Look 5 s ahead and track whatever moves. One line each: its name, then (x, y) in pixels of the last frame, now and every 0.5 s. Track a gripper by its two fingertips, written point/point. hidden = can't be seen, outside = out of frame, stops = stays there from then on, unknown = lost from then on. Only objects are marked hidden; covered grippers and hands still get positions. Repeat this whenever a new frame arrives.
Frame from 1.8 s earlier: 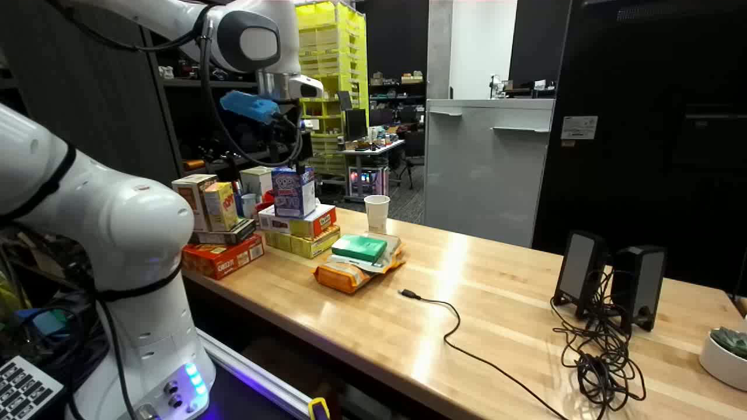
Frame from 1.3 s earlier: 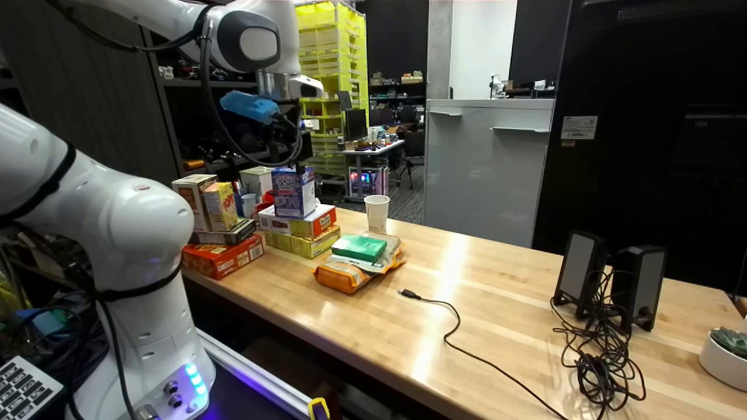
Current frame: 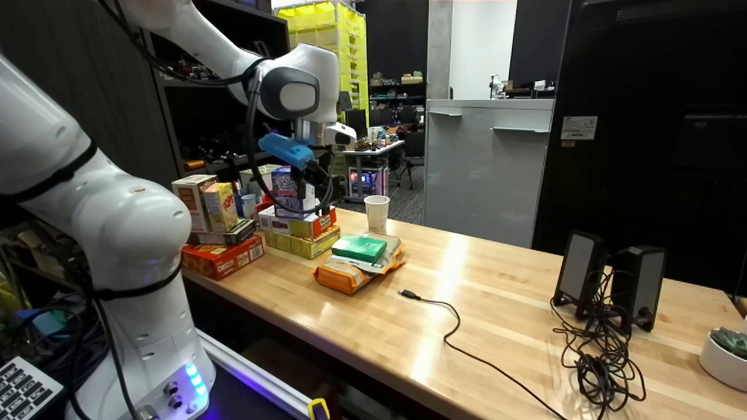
gripper: (325, 214)/(303, 201) (338, 225)/(314, 212) (342, 231)/(318, 223) (339, 229)/(321, 219) (333, 234)/(325, 223) (342, 239)/(340, 225) (341, 243)/(345, 229) (341, 241)/(349, 229) (342, 242)/(353, 230) (344, 246)/(355, 234) (345, 250)/(357, 239)

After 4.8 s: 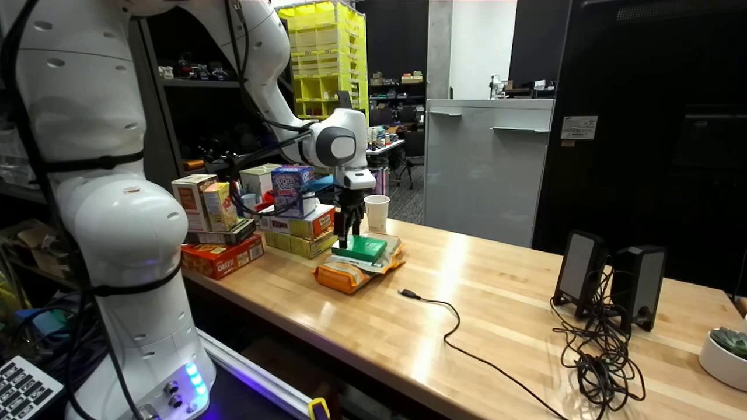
small green box: (360, 247) (358, 248) (357, 249) (356, 249) (358, 237) (360, 220) (363, 208) (365, 195) (372, 190) (382, 191) (390, 196)
gripper: (344, 248)/(356, 237) (344, 252)/(357, 241) (342, 256)/(354, 246) (341, 256)/(353, 246) (342, 245)/(355, 234) (342, 227)/(355, 214) (341, 214)/(355, 199) (342, 199)/(357, 182) (348, 191)/(366, 174) (359, 189)/(379, 173) (369, 192)/(391, 178)

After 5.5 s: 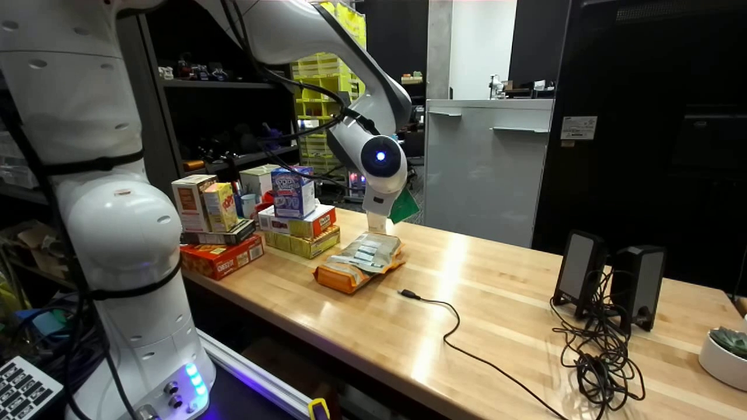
small green box: (400, 203) (412, 199) (418, 198) (423, 198) (427, 198) (428, 198) (433, 198) (434, 198) (432, 198) (436, 207) (443, 222)
gripper: (379, 196)/(403, 184) (396, 191)/(421, 181) (404, 195)/(429, 188) (410, 195)/(434, 191) (413, 189)/(438, 186) (413, 190)/(438, 186) (419, 188)/(444, 185) (421, 189)/(446, 186) (419, 189)/(444, 186) (415, 193)/(439, 187) (412, 196)/(438, 189)

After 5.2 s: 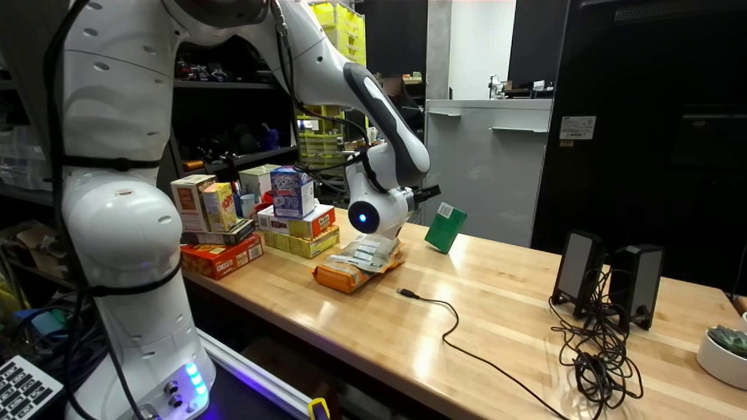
blue Pop-Tarts box: (293, 191) (274, 189) stops
gripper: (407, 199)/(432, 189) (365, 190)/(386, 172) (341, 196)/(359, 174) (316, 219)/(330, 195) (316, 234)/(328, 211) (320, 230)/(325, 207) (320, 218)/(318, 196) (325, 208)/(319, 187) (325, 209)/(318, 190) (326, 216)/(318, 197) (326, 216)/(318, 197)

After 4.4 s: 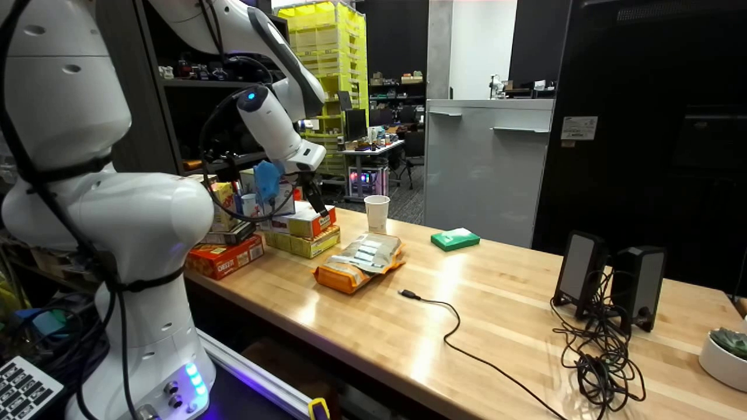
gripper: (325, 215)/(318, 196) (326, 216)/(318, 197) (326, 216)/(318, 197) (337, 216)/(329, 197) (360, 224)/(356, 203) (368, 251)/(368, 226) (365, 268)/(367, 241) (367, 269)/(369, 242) (372, 272)/(373, 245) (379, 280)/(380, 255) (391, 257)/(390, 248)

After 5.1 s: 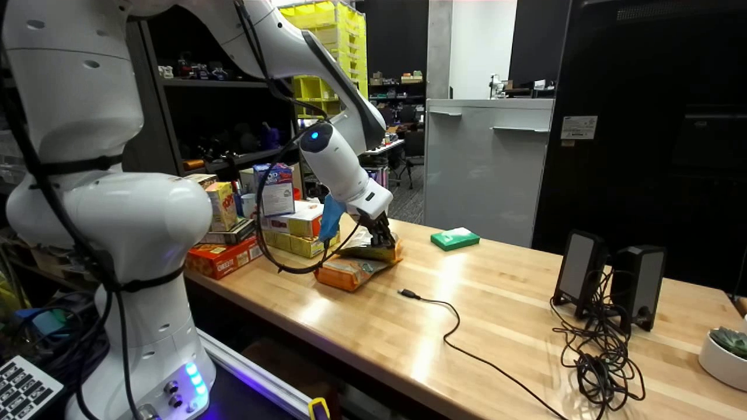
tan and orange snack pouch: (368, 244) (364, 228) (356, 213) (358, 203) (378, 206) (385, 209) stops
gripper: (392, 249)/(391, 244) (387, 210)/(387, 210) (370, 185)/(370, 185) (366, 158)/(366, 158) (389, 163)/(389, 163) (400, 172)/(400, 172) (398, 171)/(398, 171) stops

